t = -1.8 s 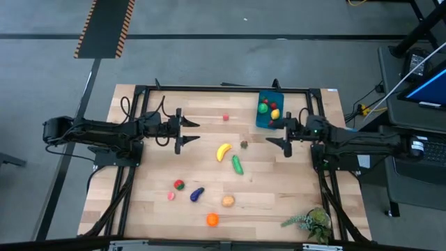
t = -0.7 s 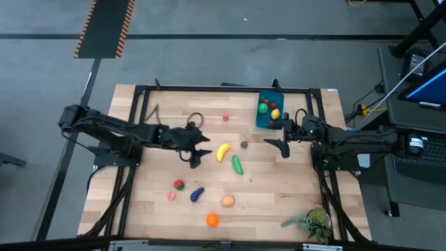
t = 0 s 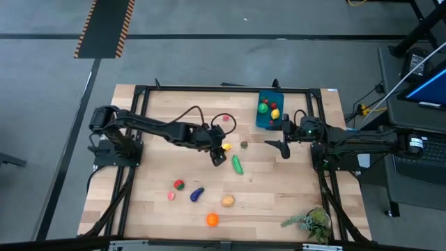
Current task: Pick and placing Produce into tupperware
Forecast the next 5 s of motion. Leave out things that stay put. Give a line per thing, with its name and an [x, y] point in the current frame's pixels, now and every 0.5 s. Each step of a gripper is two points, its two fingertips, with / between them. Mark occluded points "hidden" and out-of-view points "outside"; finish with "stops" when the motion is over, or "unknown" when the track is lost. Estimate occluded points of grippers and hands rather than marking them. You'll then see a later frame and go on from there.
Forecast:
yellow toy banana: [223, 151] [223, 151] [223, 151] [224, 151] [225, 151] [227, 151] [230, 148] [229, 138] [218, 134] [207, 136] [206, 138]
robot's left gripper: [220, 141]/[225, 150] [219, 144]/[224, 152] [219, 147]/[225, 154] [220, 149]/[226, 156] [221, 150]/[227, 157] [224, 148]/[228, 154] [225, 149]/[227, 153] [226, 135]/[228, 140] [215, 128]/[217, 134] [209, 135]/[209, 141] [209, 137]/[208, 142]
robot's right gripper: [265, 142]/[266, 129] [265, 143]/[266, 131] [265, 143]/[266, 131] [265, 143]/[266, 132] [266, 144]/[267, 132] [266, 144]/[267, 132] [266, 145]/[267, 133] [266, 145]/[267, 133] [266, 145]/[267, 133] [267, 151]/[265, 139] [267, 151]/[264, 139]

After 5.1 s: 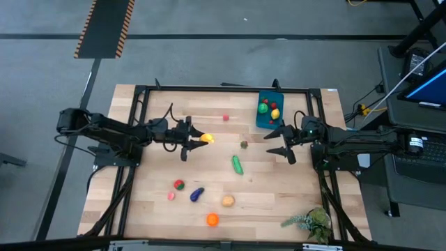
yellow toy banana: [206, 138] [214, 142] [229, 141] [241, 140] [245, 140] stops
robot's left gripper: [209, 137]/[209, 142] [217, 141]/[216, 147] [231, 139]/[230, 144] [244, 139]/[243, 144] [247, 137]/[246, 143] [246, 139]/[245, 144] [246, 138]/[245, 144] [247, 135]/[246, 145] [247, 137]/[245, 147] stops
robot's right gripper: [266, 151]/[264, 139] [266, 151]/[264, 138] [266, 146]/[263, 133] [259, 144]/[256, 130] [250, 148]/[246, 134] [240, 149]/[237, 135] stops

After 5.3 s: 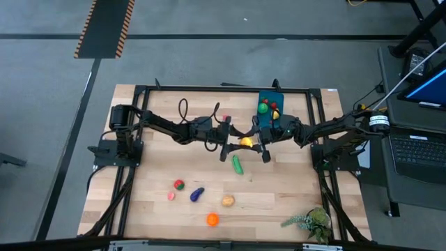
yellow toy banana: [247, 142] [249, 153] [241, 147] [240, 146] [240, 146] [240, 146] [240, 146] [241, 145] [247, 140] [257, 134] [265, 135]
small toy strawberry: [244, 144] [244, 144] [249, 129] [249, 125] [249, 125] hidden hidden hidden hidden [249, 125] [249, 125]
robot's left gripper: [246, 140]/[245, 149] [245, 143]/[244, 149] [243, 143]/[242, 147] [227, 137]/[227, 140] [217, 138]/[217, 141] stops
robot's right gripper: [240, 146]/[238, 138] [240, 143]/[240, 141] [247, 143]/[245, 139] [250, 147]/[249, 135] [246, 150]/[245, 140] [240, 152]/[239, 142] [241, 152]/[241, 142] [241, 149]/[241, 143] [247, 145]/[247, 139] [260, 141]/[261, 135] [265, 142]/[266, 135]

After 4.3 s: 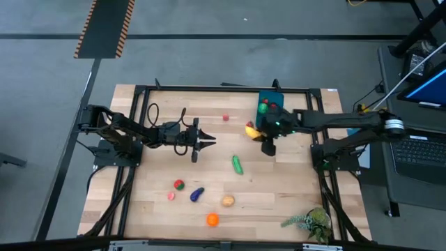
yellow toy banana: [254, 133] [262, 135] [270, 136] [271, 134] [276, 117] [272, 115] [268, 112] [266, 116] [266, 121] stops
robot's right gripper: [254, 140]/[254, 134] [263, 142]/[263, 136] [269, 143]/[268, 137] [269, 141]/[269, 134] [272, 123]/[275, 118] [271, 121]/[274, 116] [267, 117]/[269, 113] [264, 122]/[266, 117] [263, 125]/[266, 116] [260, 120]/[263, 110] [266, 134]/[266, 122]

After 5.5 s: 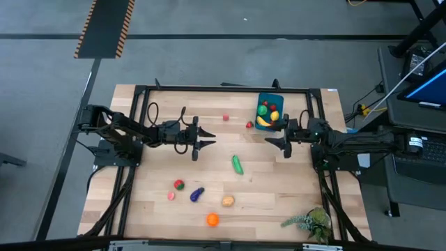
robot's left gripper: [216, 137]/[216, 142] [216, 138]/[216, 142] [216, 140]/[216, 142] [216, 141]/[216, 142] [205, 146]/[205, 149] [193, 160]/[194, 166] [195, 179]/[196, 187] [198, 181]/[199, 189] [199, 176]/[201, 189] [194, 185]/[200, 196] [191, 186]/[197, 197]
robot's right gripper: [265, 139]/[265, 128] [260, 144]/[260, 132] [257, 152]/[256, 140] [257, 152]/[256, 140] [257, 152]/[256, 140] [257, 151]/[256, 139] [257, 153]/[256, 142] [258, 160]/[256, 149] stops

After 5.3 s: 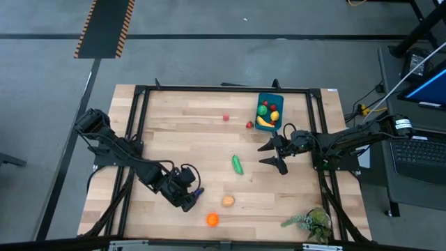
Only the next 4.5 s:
purple toy eggplant: [197, 195] [197, 194] [196, 192] [195, 190] [194, 189] [195, 188] [197, 182] [203, 170] [209, 157] [218, 148]
robot's left gripper: [191, 186]/[197, 197] [191, 186]/[198, 196] [190, 188]/[197, 198] [190, 186]/[198, 196] [190, 184]/[197, 193] [190, 184]/[194, 188] [192, 184]/[194, 188] [199, 177]/[201, 180] [206, 156]/[208, 160] [222, 146]/[222, 150]
robot's right gripper: [259, 162]/[258, 151] [259, 162]/[258, 151] [259, 162]/[258, 151] [259, 162]/[258, 152] [259, 162]/[258, 152] [259, 162]/[258, 152] [259, 162]/[258, 152] [260, 162]/[258, 152] [261, 165]/[258, 154] [265, 155]/[263, 143]

